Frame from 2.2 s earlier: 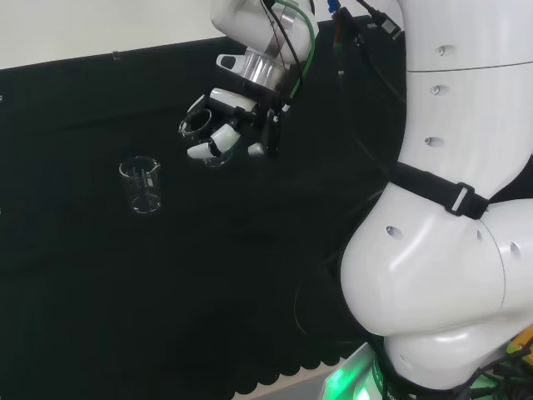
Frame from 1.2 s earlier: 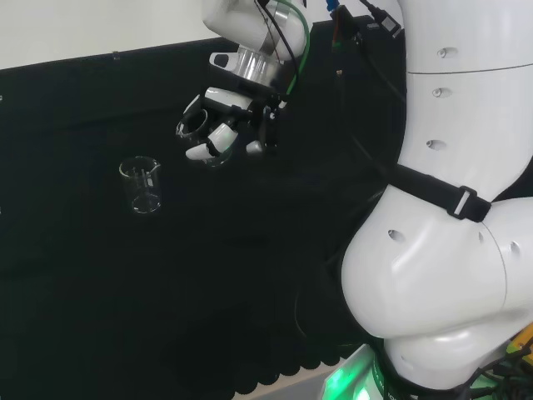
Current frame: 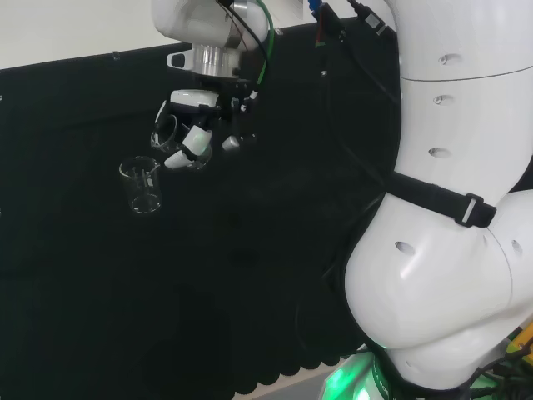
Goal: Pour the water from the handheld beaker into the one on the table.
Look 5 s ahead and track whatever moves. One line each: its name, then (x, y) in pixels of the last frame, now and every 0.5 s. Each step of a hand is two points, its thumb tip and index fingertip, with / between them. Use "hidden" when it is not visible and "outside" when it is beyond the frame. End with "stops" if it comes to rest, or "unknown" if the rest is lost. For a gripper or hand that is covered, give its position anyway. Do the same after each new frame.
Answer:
clear glass beaker: (182, 143) (179, 146) (176, 148) (176, 149) (175, 150) (174, 150) (173, 148) (171, 145) stops
five-fingered robot hand: (167, 164)/(157, 138) (165, 167)/(154, 140) (162, 170)/(150, 143) (163, 172)/(151, 144) (162, 173)/(150, 145) stops

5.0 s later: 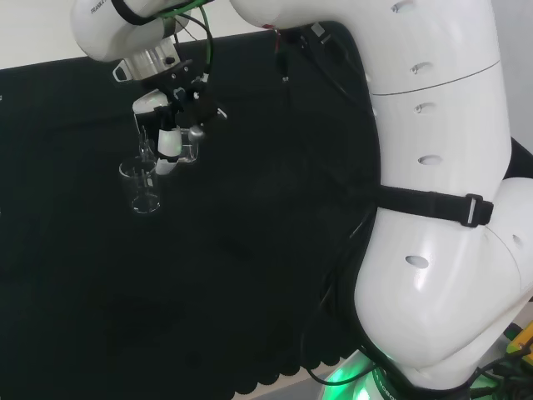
clear glass beaker: (168, 145) (166, 145) (165, 144) (164, 145) (163, 146) (162, 146) (161, 146) (160, 146) (159, 146) stops

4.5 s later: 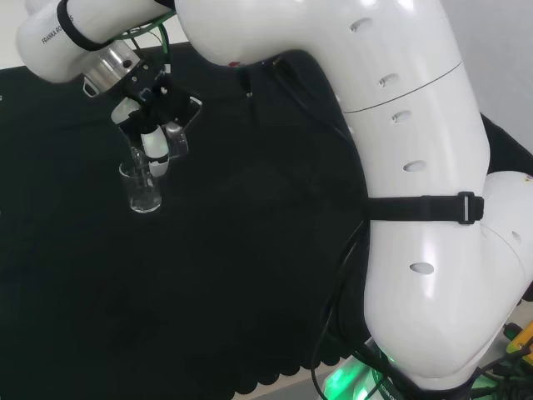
clear glass beaker: (158, 148) (156, 148) (156, 147) (157, 146) (158, 146) (158, 148) (156, 148) (159, 144) (165, 135) (169, 128) (169, 123)
five-fingered robot hand: (157, 175)/(140, 152) (156, 175)/(138, 153) (157, 175)/(138, 153) (159, 174)/(140, 153) (160, 174)/(141, 153) (160, 176)/(141, 155) (158, 175)/(139, 154) (159, 171)/(141, 149) (161, 162)/(144, 137) (160, 154)/(147, 128) (157, 149)/(145, 123)

